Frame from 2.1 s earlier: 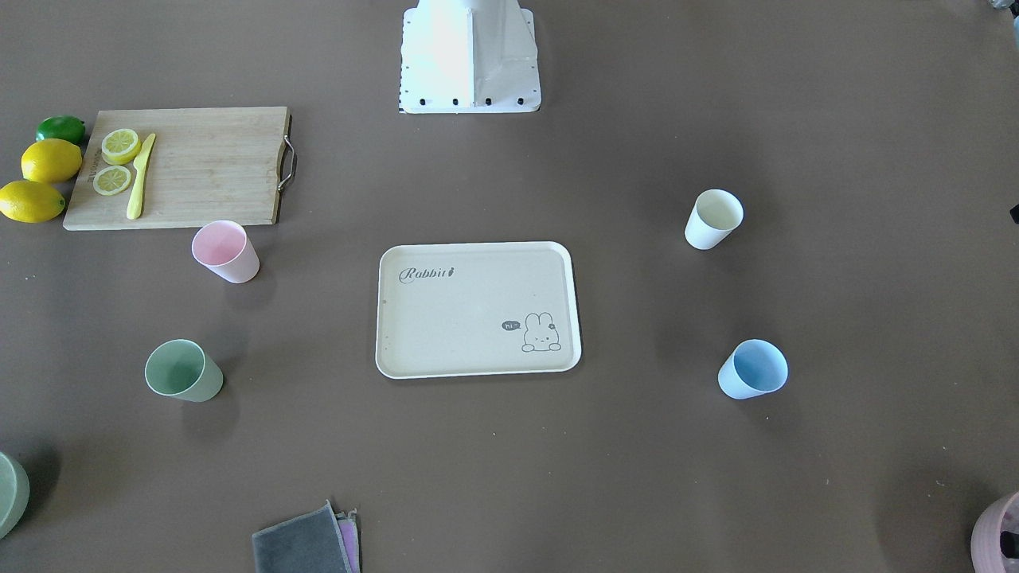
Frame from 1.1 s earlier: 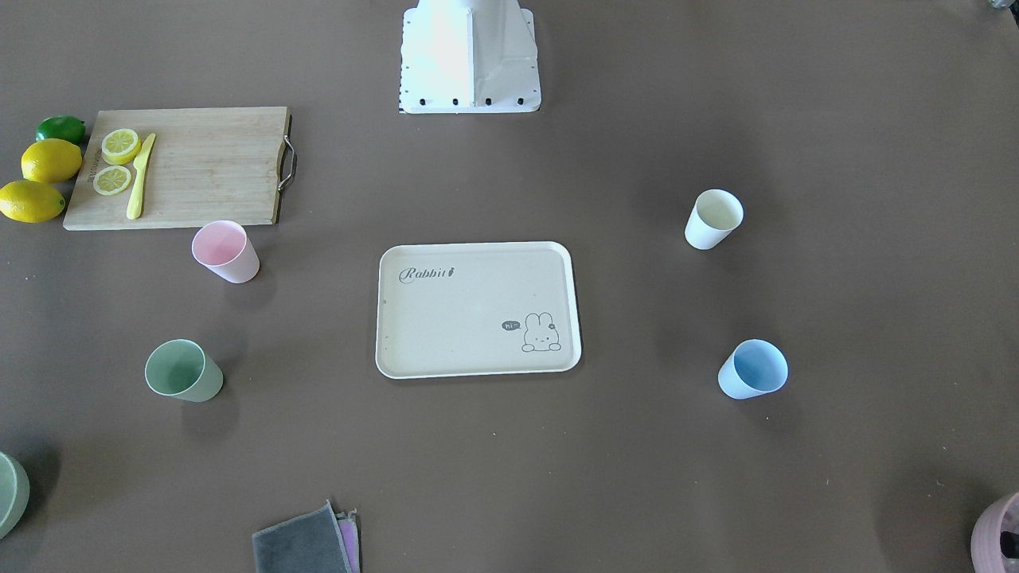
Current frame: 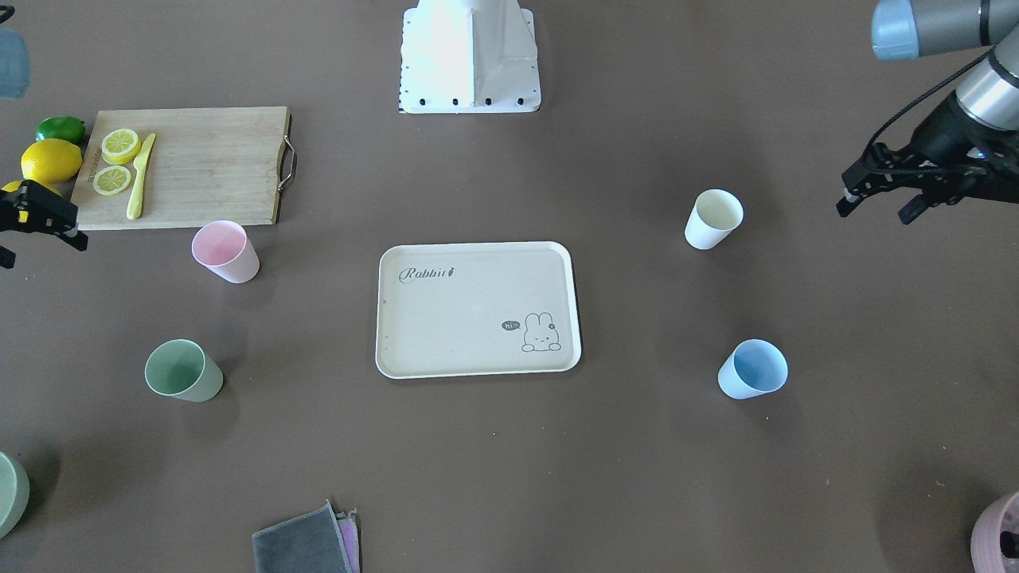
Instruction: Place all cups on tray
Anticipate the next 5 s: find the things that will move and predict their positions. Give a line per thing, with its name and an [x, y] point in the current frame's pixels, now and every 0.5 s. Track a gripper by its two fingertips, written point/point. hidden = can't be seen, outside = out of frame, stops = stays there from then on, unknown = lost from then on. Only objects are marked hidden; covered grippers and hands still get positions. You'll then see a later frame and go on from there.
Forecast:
pink cup: [226, 251] [226, 251] [226, 251] [256, 254] [299, 257] [341, 261] [365, 260] [386, 258] [395, 258] stops
cream cup: [713, 218] [713, 218] [713, 218] [713, 218] [713, 218] [713, 218] [681, 223] [643, 228] [608, 242] [574, 263] [549, 277]
robot's left gripper: [899, 221]/[841, 213] [820, 209]/[764, 201] [800, 207]/[745, 199] [784, 203]/[730, 196] [777, 203]/[725, 199] [760, 212]/[715, 209] [737, 219]/[722, 218] [690, 221]/[689, 221] [604, 244]/[602, 245] [571, 272]/[569, 273] [574, 274]/[555, 275]
robot's right gripper: [85, 247]/[17, 263] [183, 237]/[123, 249] [206, 240]/[159, 250] [212, 255]/[196, 259] [232, 254]/[231, 254] [315, 265]/[313, 265] [367, 268]/[365, 268] [379, 266]/[376, 266] [358, 290]/[314, 295] [243, 353]/[178, 358] [177, 383]/[110, 388]

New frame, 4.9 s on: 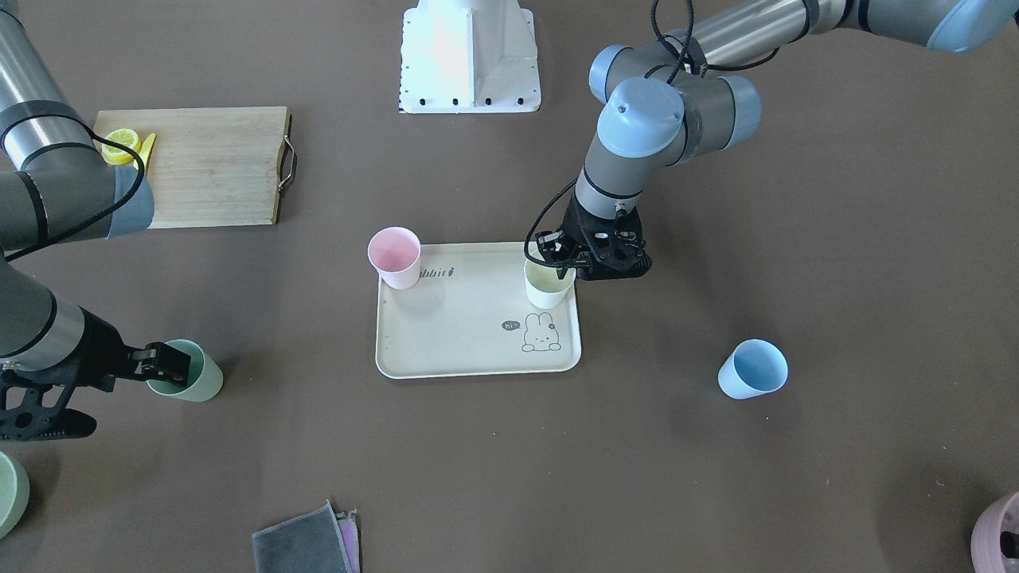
green cup: [183, 371] [189, 368] [194, 365] [259, 347] [349, 323] [426, 302] stops
blue cup: [753, 369] [753, 369] [753, 369] [753, 369] [753, 369] [753, 369] [753, 369] [703, 346] [637, 340] [569, 337] [540, 336]
robot's left gripper: [569, 274]/[563, 275] [587, 270]/[540, 272] [615, 281]/[559, 283] [772, 341]/[707, 335] [838, 375]/[774, 371] [810, 374]/[753, 369] [786, 369]/[751, 365] [737, 354]/[735, 354] [596, 313]/[594, 313] [558, 326]/[557, 326] [587, 335]/[548, 334]
robot's right gripper: [186, 380]/[119, 384] [171, 378]/[111, 381] [171, 366]/[160, 367] [225, 362]/[223, 363] [373, 319]/[371, 319] [409, 304]/[406, 304] [429, 305]/[394, 307] [403, 322]/[343, 323] [312, 341]/[251, 345] [255, 350]/[192, 356] [243, 350]/[180, 356]

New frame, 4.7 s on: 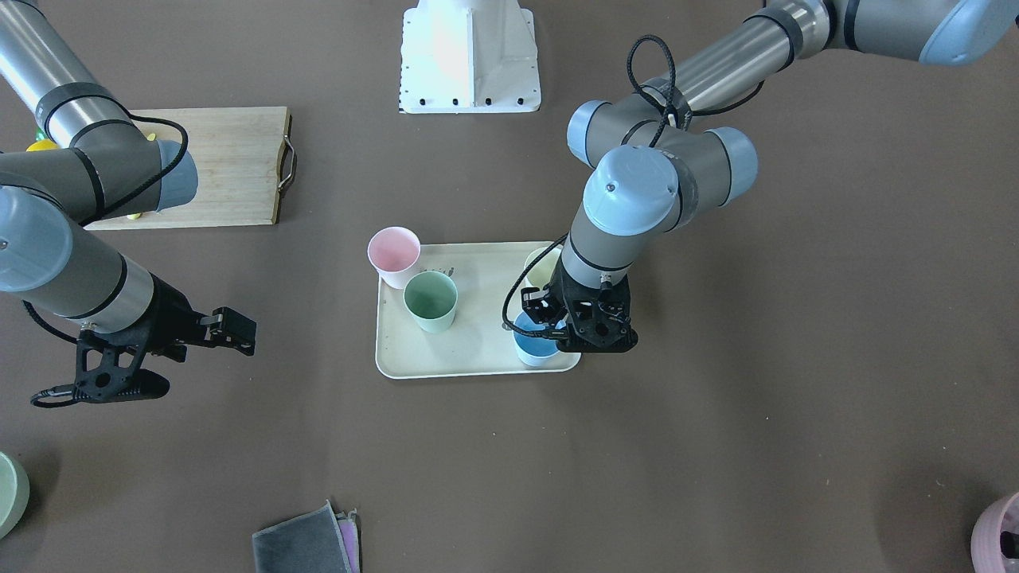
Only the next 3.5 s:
robot's left gripper: [560, 330]/[552, 329] [645, 337]/[585, 334] [850, 321]/[778, 311] outside/[950, 267] outside/[984, 230] outside/[973, 228] outside/[954, 225] outside/[974, 217]
robot's right gripper: [251, 349]/[188, 356] [220, 358]/[155, 364] [65, 378]/outside outside outside outside outside outside

